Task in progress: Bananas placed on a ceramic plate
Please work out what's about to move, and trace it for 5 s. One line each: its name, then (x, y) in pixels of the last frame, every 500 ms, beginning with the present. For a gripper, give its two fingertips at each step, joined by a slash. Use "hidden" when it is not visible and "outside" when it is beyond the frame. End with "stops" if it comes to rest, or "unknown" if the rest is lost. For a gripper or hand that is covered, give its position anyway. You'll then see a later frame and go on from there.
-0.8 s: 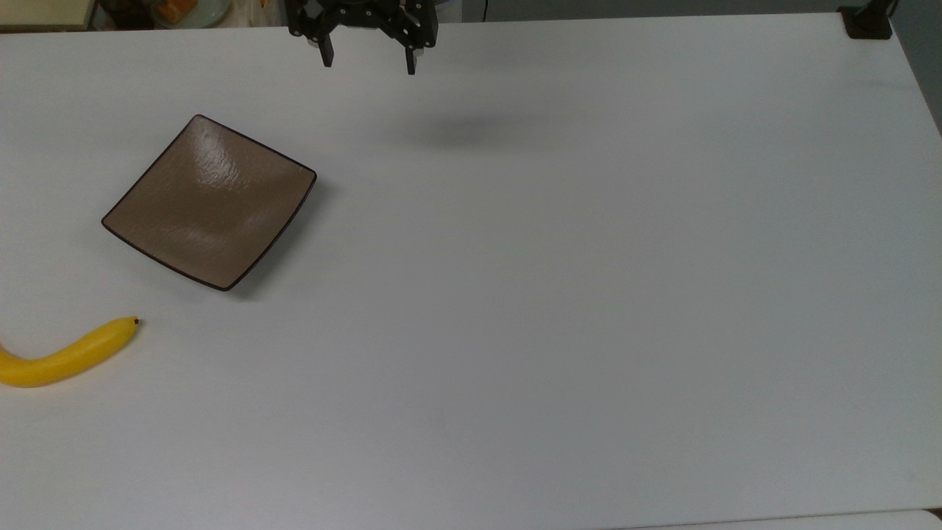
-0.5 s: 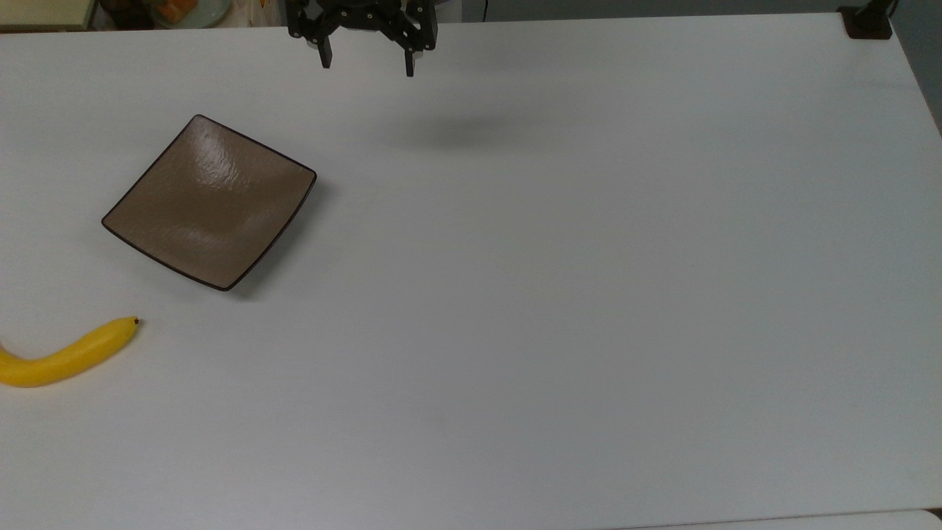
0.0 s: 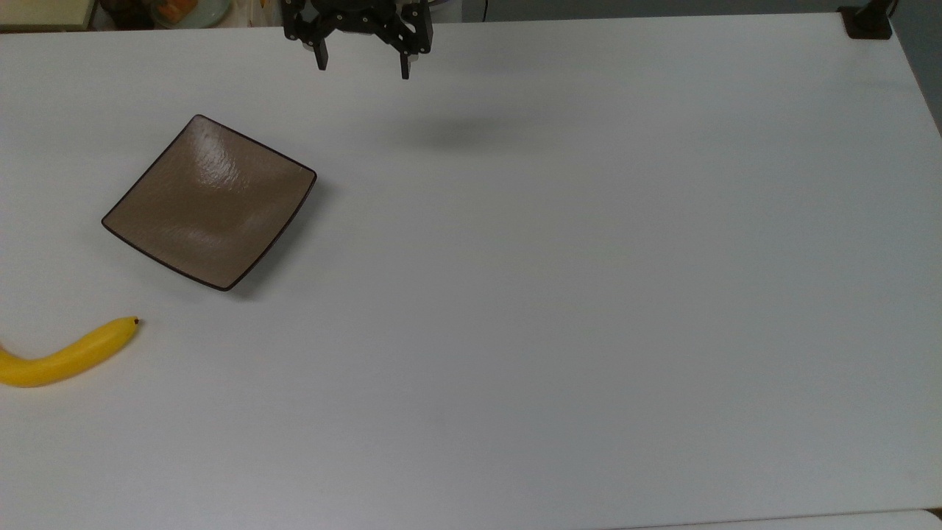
yellow banana: (57, 361) (57, 361) (57, 361) (57, 361) (57, 361) (57, 361) (57, 361) (57, 361) (57, 361) (54, 359) (40, 354)
gripper: (327, 64)/(403, 72) (321, 70)/(397, 80) (298, 110)/(370, 130) (234, 156)/(294, 192) (136, 188)/(182, 233) (78, 225)/(115, 271) (45, 279)/(78, 325) (54, 312)/(84, 357) (59, 321)/(88, 365) (67, 326)/(94, 366) (72, 344)/(82, 360)

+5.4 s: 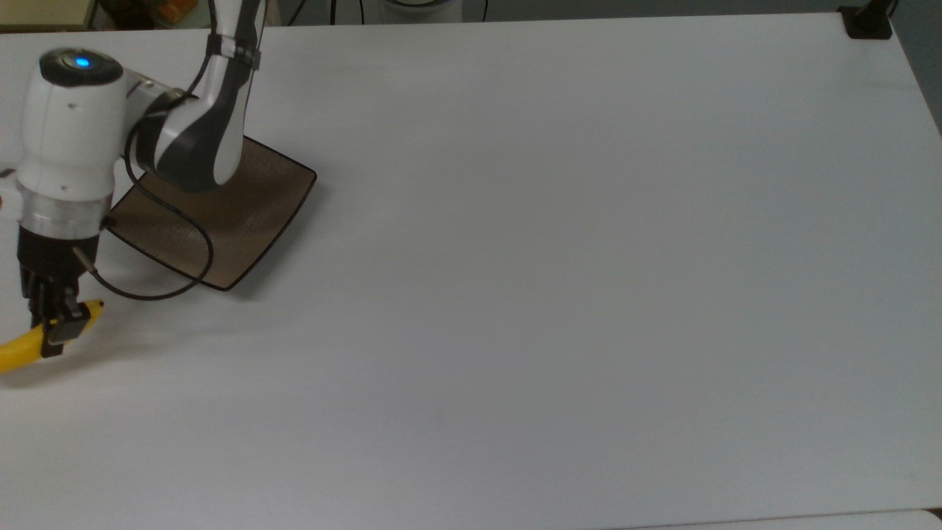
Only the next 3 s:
yellow banana: (19, 347) (59, 291) (142, 242) (202, 228) stops
gripper: (42, 339)/(52, 356) (81, 277)/(93, 292) (163, 221)/(179, 234) (191, 180)/(230, 203) (188, 162)/(246, 192) (262, 117)/(332, 133) (345, 83)/(418, 89)

